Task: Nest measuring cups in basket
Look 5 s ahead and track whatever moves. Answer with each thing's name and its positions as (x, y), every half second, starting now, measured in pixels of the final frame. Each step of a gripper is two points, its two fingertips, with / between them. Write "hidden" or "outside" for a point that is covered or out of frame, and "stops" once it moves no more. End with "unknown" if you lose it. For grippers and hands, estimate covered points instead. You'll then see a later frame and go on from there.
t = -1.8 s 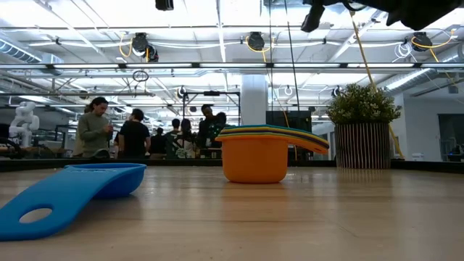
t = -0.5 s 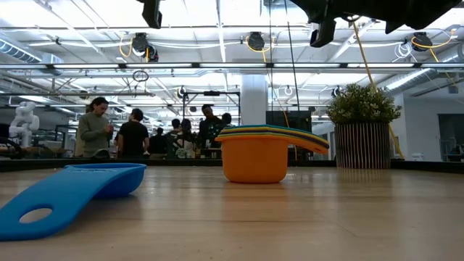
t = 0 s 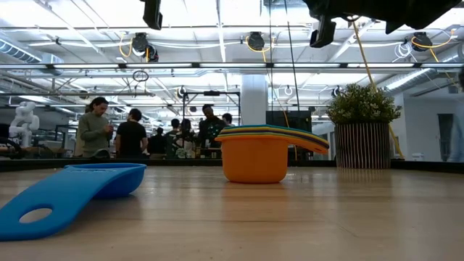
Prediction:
red measuring cup: hidden hidden hidden (258, 11) (258, 52) (259, 83) (270, 94) (271, 92) (263, 93) (262, 102) (264, 115)
robot's right gripper: outside outside outside outside (289, 17)/(289, 17) (285, 45)/(285, 46) (305, 68)/(305, 69) (303, 59)/(303, 60) (296, 63)/(297, 64) (296, 74)/(296, 75) (298, 87)/(299, 91)

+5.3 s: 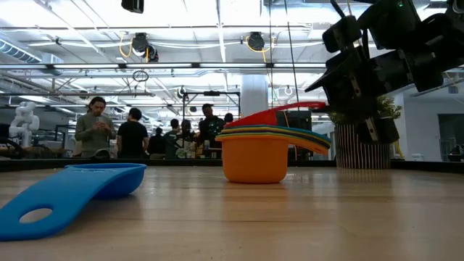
red measuring cup: (265, 122) (265, 128) (266, 133) stops
robot's left gripper: outside outside outside outside outside (128, 101)/(156, 55) (129, 141)/(155, 103) (126, 169)/(148, 137) (123, 164)/(122, 125) (138, 169)/(127, 142) (123, 173)/(104, 146)
robot's right gripper: (299, 92)/(305, 109) (303, 88)/(313, 108) (326, 84)/(337, 102) (336, 39)/(344, 58) (326, 16)/(334, 38) (326, 16)/(334, 38) (326, 16)/(334, 38) (326, 15)/(334, 37) (331, 9)/(338, 33) stops

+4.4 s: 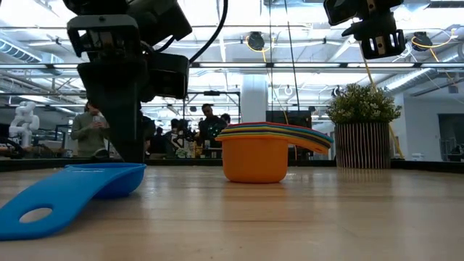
blue measuring cup: (74, 194) (74, 194) (74, 194) (66, 197) (61, 199) (58, 196) (134, 144) (208, 65) hidden hidden hidden
robot's left gripper: (137, 170)/(128, 142) (126, 172)/(108, 146) (126, 186)/(111, 154) (113, 181)/(106, 167) (111, 174)/(109, 171) (102, 169)/(101, 165) (142, 107)/(142, 105) (184, 41)/(184, 41) outside outside outside
robot's right gripper: (331, 9)/(338, 33) (331, 9)/(338, 33) (330, 7)/(336, 31) (330, 7)/(336, 31) (330, 7)/(336, 31) (330, 7)/(336, 31) (326, 1)/(331, 26) outside/(325, 19) outside outside outside

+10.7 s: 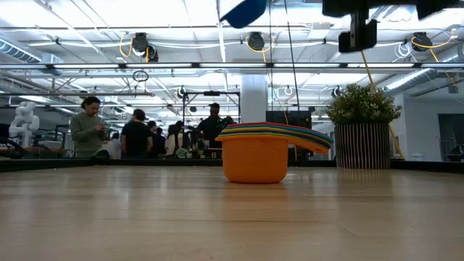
blue measuring cup: (252, 7) (271, 55) (273, 76) (266, 87) (262, 101) (261, 110) (265, 116) (268, 123) (269, 125) (268, 123) (268, 128)
robot's right gripper: outside (312, 34)/(312, 34) (308, 54)/(308, 54) (300, 68)/(300, 68) (295, 75)/(295, 75) (295, 82)/(296, 86) (297, 92)/(302, 107) (300, 102)/(311, 127) (300, 103)/(313, 131) (299, 95)/(311, 124) (314, 96)/(329, 125)

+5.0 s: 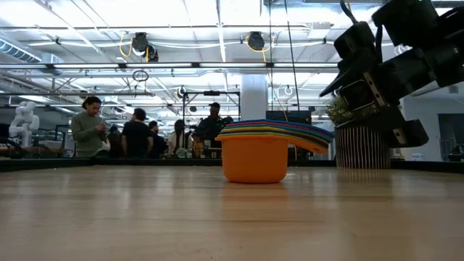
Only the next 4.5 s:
red measuring cup: (266, 133) (266, 133) (266, 133) (266, 133) (266, 133) (262, 131) (256, 127) (254, 126) (245, 126) (239, 132)
blue measuring cup: (268, 128) (268, 128) (268, 128) (268, 128) (268, 128) (264, 126) (257, 121) (256, 120) (246, 120) (241, 127)
orange measuring cup with nested coloured cups: (263, 152) (263, 152) (263, 152) (263, 152) (263, 152) (259, 150) (254, 147) (253, 146) (243, 146) (236, 150)
robot's left gripper: outside outside outside (263, 54)/(267, 49) (245, 94)/(248, 90) (259, 84)/(263, 79) (234, 117)/(237, 114) (232, 119)/(236, 115) (221, 134)/(225, 131) (225, 132)/(229, 129)
robot's right gripper: (314, 96)/(329, 125) (334, 105)/(351, 132) (336, 108)/(351, 136) (320, 109)/(337, 143) (305, 117)/(323, 156) (295, 112)/(309, 152) (294, 103)/(304, 140) (294, 101)/(303, 138) (296, 99)/(304, 137) (296, 104)/(306, 141)

